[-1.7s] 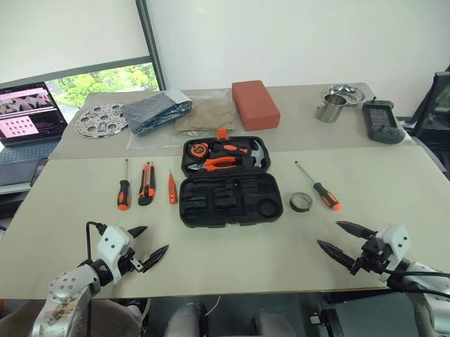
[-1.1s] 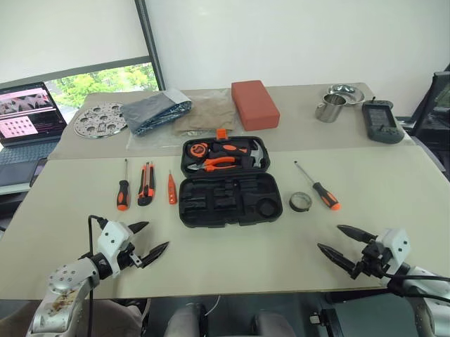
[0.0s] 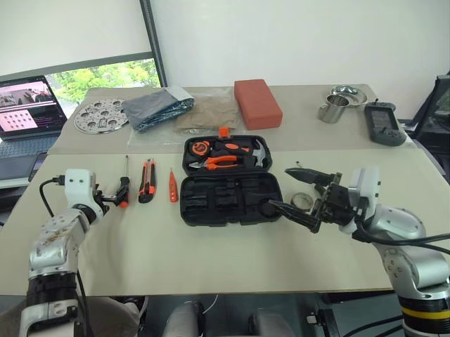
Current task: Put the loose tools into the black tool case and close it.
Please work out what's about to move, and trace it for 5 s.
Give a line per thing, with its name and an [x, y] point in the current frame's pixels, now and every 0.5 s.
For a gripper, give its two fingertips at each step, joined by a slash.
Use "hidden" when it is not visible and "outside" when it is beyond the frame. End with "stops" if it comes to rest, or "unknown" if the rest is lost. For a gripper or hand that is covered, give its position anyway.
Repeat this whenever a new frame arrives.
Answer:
black and orange Phillips screwdriver: [124, 187] [118, 183] [112, 179] [136, 168] [176, 174] [216, 179] [223, 180] stops
left gripper: [124, 185]/[129, 190] [117, 183]/[123, 186] [109, 180]/[117, 183] [131, 169]/[138, 174] [168, 173]/[172, 179] [206, 177]/[206, 184] [216, 176]/[217, 182] [221, 174]/[222, 179] [225, 171]/[227, 175] [228, 172]/[229, 175] [229, 174]/[229, 177]
right gripper: [285, 171]/[268, 201] [285, 169]/[268, 200] [285, 168]/[268, 200] [296, 169]/[278, 198] [305, 175]/[286, 202] [314, 180]/[294, 206] [316, 182]/[295, 208] stops

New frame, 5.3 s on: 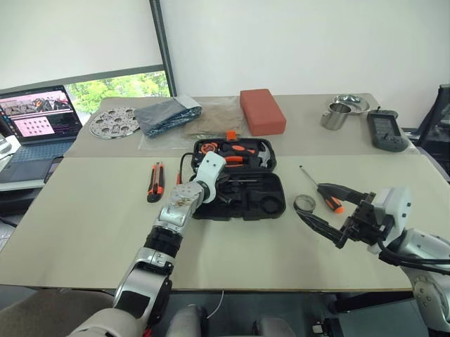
black and orange Phillips screwdriver: [224, 181] [220, 179] [219, 178] [218, 178] stops
black and orange flathead screwdriver: [326, 190] [323, 190] [323, 190] [307, 178] [282, 158] [248, 178] [246, 181] [246, 181] [245, 181] [243, 182] [240, 183]
orange voltage tester pen: [178, 185] [175, 186] [174, 186] [172, 186] stops
orange and black utility knife: [154, 181] [149, 182] [148, 182] [147, 182] stops
black tool case: [235, 180] [232, 177] [232, 177] [230, 177] stops
left gripper: [229, 176]/[230, 179] [216, 157]/[227, 172] [211, 153]/[221, 178] [202, 161]/[208, 191] [189, 172]/[191, 203] [160, 175]/[168, 203] [159, 176]/[168, 205] [161, 175]/[170, 204] [163, 175]/[172, 203] [166, 176]/[174, 204] [168, 177]/[175, 204]
right gripper: [317, 185]/[296, 211] [334, 189]/[311, 205] [338, 190]/[315, 199] [319, 179]/[305, 186] [290, 158]/[283, 167] [261, 173]/[260, 183] [259, 176]/[257, 187] [274, 162]/[270, 170] [277, 161]/[276, 165] [258, 167]/[258, 171] [240, 172]/[241, 176]

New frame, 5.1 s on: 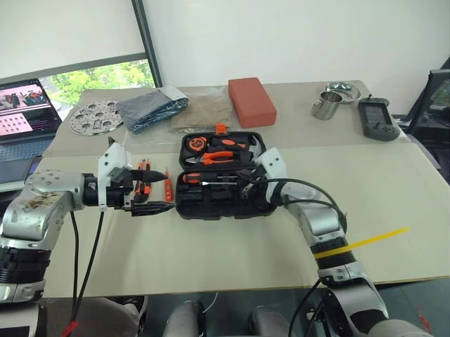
left gripper: [169, 178]/[176, 204] [166, 178]/[174, 205] [152, 177]/[166, 199] [133, 171]/[160, 180] [150, 179]/[180, 182] [155, 178]/[184, 177] [154, 176]/[183, 174] [163, 176]/[191, 175] [166, 177]/[192, 176] [162, 178]/[186, 178] [159, 178]/[180, 180]
right gripper: [236, 173]/[238, 178] [235, 177]/[236, 181] [238, 172]/[235, 180] [253, 158]/[237, 181] [269, 161]/[252, 185] [278, 158]/[259, 182] [280, 159]/[261, 182] stops

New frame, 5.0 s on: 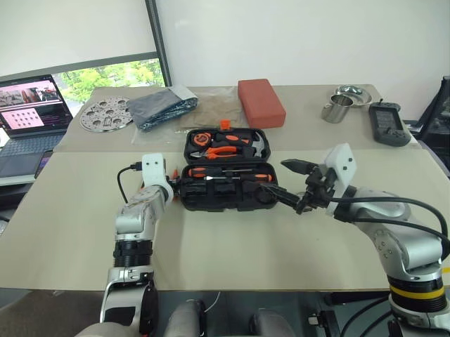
orange voltage tester pen: [174, 185] [174, 185] [169, 183] [198, 137] [210, 178] [214, 182] [213, 183] [207, 176] stops
left gripper: [159, 178]/[180, 180] [161, 179]/[180, 180] [165, 183]/[173, 185] [195, 135]/[201, 142] [206, 171]/[207, 182] [210, 176]/[210, 186] [212, 176]/[210, 188] [207, 149]/[210, 173] [206, 154]/[210, 161] [206, 173]/[209, 177] [199, 173]/[202, 176]
right gripper: [281, 162]/[260, 184] [279, 166]/[261, 192] [277, 166]/[262, 197] [283, 164]/[267, 193] [287, 161]/[271, 190] [288, 165]/[271, 193] [289, 166]/[271, 194] [287, 164]/[269, 193] [285, 166]/[268, 195] stops

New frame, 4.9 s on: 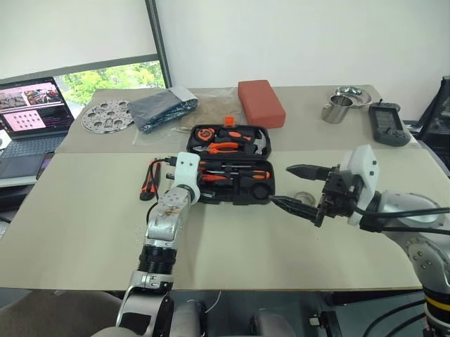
orange and black utility knife: [151, 180] [151, 180] hidden hidden [147, 180] [155, 162] [209, 184] [214, 188] stops
left gripper: [198, 173]/[202, 176] [202, 173]/[205, 177] [163, 164]/[177, 161] [143, 171]/[160, 169] [141, 183]/[153, 185] [146, 167]/[162, 171] [199, 178]/[199, 193] [204, 183]/[203, 196] [211, 181]/[211, 193] [220, 180]/[221, 187] [229, 178]/[231, 182]
right gripper: [285, 168]/[269, 197] [285, 168]/[269, 197] [282, 168]/[266, 196] [276, 167]/[260, 195] [271, 165]/[255, 194] [274, 164]/[257, 194] [284, 168]/[266, 194] [290, 171]/[271, 198] stops

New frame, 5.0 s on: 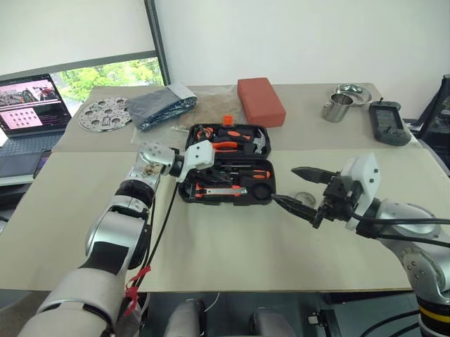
roll of black tape: [303, 201] [303, 201] [303, 201] [303, 201] [302, 201] [300, 201] [297, 201] [279, 175] [256, 181] [254, 190] [254, 190]
left gripper: [229, 178]/[231, 182] [228, 180]/[229, 185] [225, 183]/[225, 187] [222, 185]/[222, 189] [219, 179]/[218, 190] [214, 164]/[210, 192] [210, 172]/[204, 205] [197, 174]/[193, 208] [184, 172]/[185, 204] [181, 171]/[184, 203] [166, 154]/[179, 178]
right gripper: [291, 170]/[271, 195] [292, 171]/[272, 197] [293, 171]/[274, 198] [295, 172]/[275, 198] [299, 178]/[280, 202] [303, 192]/[290, 213] [301, 197]/[292, 206] [282, 175]/[272, 183] [259, 181]/[250, 188] [257, 185]/[250, 196] [262, 161]/[252, 183]

